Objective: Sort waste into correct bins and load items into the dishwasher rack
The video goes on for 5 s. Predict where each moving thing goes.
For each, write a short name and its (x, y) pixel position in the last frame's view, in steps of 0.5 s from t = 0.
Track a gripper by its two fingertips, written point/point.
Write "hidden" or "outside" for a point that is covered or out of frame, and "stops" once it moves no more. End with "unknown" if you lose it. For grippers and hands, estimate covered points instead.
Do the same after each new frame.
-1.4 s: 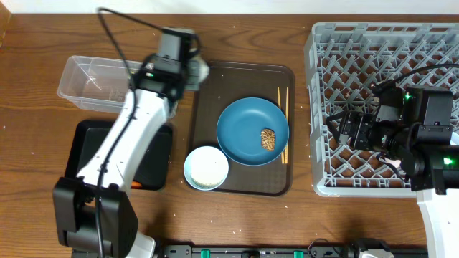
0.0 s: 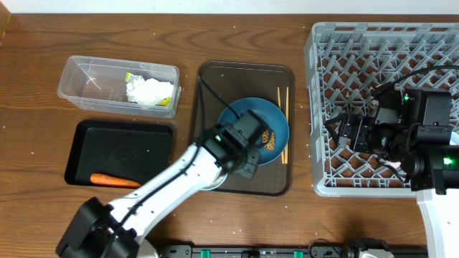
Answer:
dark blue plate: (252, 131) (254, 135) (255, 140) (256, 141) (256, 141) (257, 142) (250, 122) (199, 123) (138, 134) (89, 143) (91, 143)
brown mushroom: (268, 139) (269, 143) (270, 147) (271, 148) (271, 148) (272, 151) (266, 130) (214, 127) hidden hidden hidden
robot's left gripper: (244, 161)/(245, 162) (258, 167)/(258, 167) (254, 158)/(256, 158) (218, 129)/(230, 131) (219, 133)/(234, 137) (225, 134)/(226, 134) (215, 113)/(216, 113) (156, 118)/(157, 118) (75, 161)/(76, 161) (81, 151)/(82, 150) (81, 144)/(82, 144)

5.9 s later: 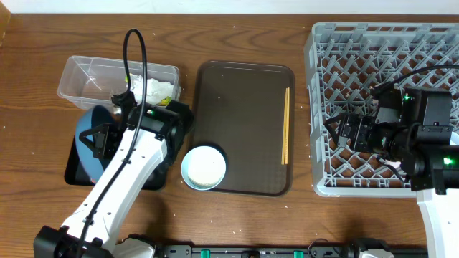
dark blue plate: (93, 143) (158, 126) (222, 109) (268, 124) (339, 85) (424, 60) (454, 63) (440, 70) (432, 68) stops
robot's left gripper: (84, 136)/(85, 136) (87, 133)/(87, 133) (173, 106)/(174, 106) (215, 113)/(217, 114) (199, 105)/(243, 118) (199, 106)/(243, 118) (197, 109)/(241, 121) (198, 110)/(241, 122) (197, 112)/(240, 124) (165, 130)/(211, 143) (151, 144)/(198, 155)
robot's right gripper: (328, 122)/(358, 126) (328, 122)/(358, 126) (299, 115)/(321, 109) (290, 118)/(291, 118) (391, 92)/(391, 92) outside outside (439, 59)/outside (405, 53)/(439, 37) (338, 52)/(379, 39) (273, 109)/(297, 108)

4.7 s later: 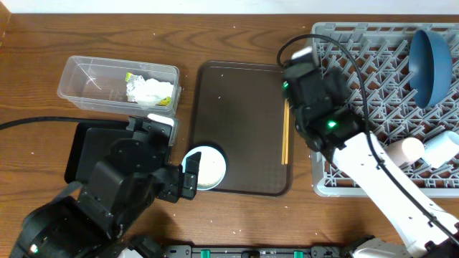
wooden chopstick: (284, 125) (284, 125) (284, 125) (283, 125) (281, 125) (279, 125) (281, 116) (296, 117) (319, 125) (328, 128) (328, 128)
wooden chopstick: (287, 125) (287, 125) (287, 125) (286, 125) (285, 125) (285, 125) (285, 125) (285, 125) (285, 125) (286, 125) (296, 119)
robot's right gripper: (295, 90)/(327, 78) (269, 120)/(287, 122) (271, 126)/(283, 128) (277, 128)/(285, 129) (270, 124)/(282, 124) (269, 126)/(277, 126) (274, 128)/(274, 128) (331, 102)/(331, 102) (308, 112)/(320, 110) (274, 126)/(284, 126) (280, 128)/(281, 128)

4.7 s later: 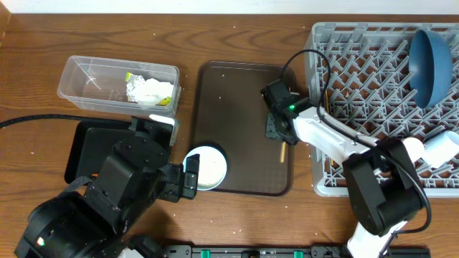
light blue bowl: (204, 168) (204, 168) (204, 168) (204, 168) (204, 168) (205, 168) (207, 167) (207, 167) (207, 167) (205, 166) (197, 160)
wooden chopstick: (286, 125) (302, 115) (318, 105) (328, 104) (328, 117) (328, 127) stops
robot's left gripper: (150, 147)/(197, 157) (150, 147)/(196, 158) (151, 147)/(197, 157) (168, 141)/(212, 152) (204, 162)/(229, 165) (224, 167)/(232, 167) (225, 168)/(226, 168) (174, 136)/(174, 136) (218, 160)/(233, 161) (229, 167)/(230, 167) (214, 163)/(215, 164)
robot's right gripper: (276, 130)/(284, 131) (277, 127)/(277, 127) (321, 93)/(321, 93) (319, 114)/(334, 114) (329, 97)/(356, 99) (330, 101)/(359, 104) (330, 102)/(358, 105) stops

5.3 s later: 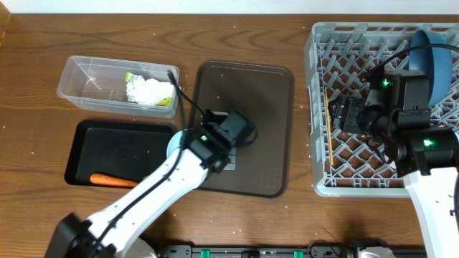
light blue bowl: (189, 151) (138, 143) (140, 140) (143, 137) (145, 137) (147, 139) (151, 142) (149, 141) (152, 143) (154, 145) (158, 137)
robot's left gripper: (212, 154)/(213, 154) (159, 134)/(160, 134) (147, 135)/(147, 135) (144, 132)/(144, 132) (144, 133)/(144, 133) (145, 135)/(146, 135) (148, 138)/(149, 138) (147, 138)/(147, 138) (149, 139)/(149, 139) stops

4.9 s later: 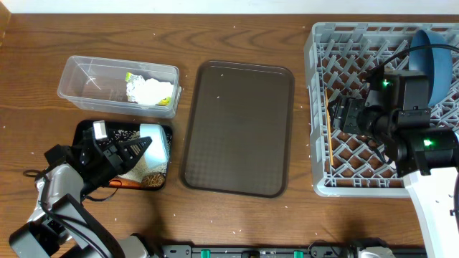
light blue bowl: (154, 145) (172, 107) (227, 85) (295, 79) (320, 82) (322, 88) (324, 94) stops
robot's left gripper: (150, 139)/(150, 139) (160, 116)/(160, 116) (229, 72)/(229, 72) (300, 68)/(300, 68) (333, 72)/(333, 71) (326, 86)/(332, 76) (261, 81)/(280, 67) (141, 122)/(182, 122) (121, 131)/(166, 131) stops
robot's right gripper: (330, 105)/(358, 109) (335, 104)/(363, 109) (337, 104)/(365, 109) (347, 104)/(375, 118) (346, 106)/(374, 120) (345, 107)/(371, 119) (347, 106)/(380, 110) (332, 117)/(371, 113) (327, 131)/(364, 128) (336, 121)/(383, 104) (316, 162)/(355, 145)

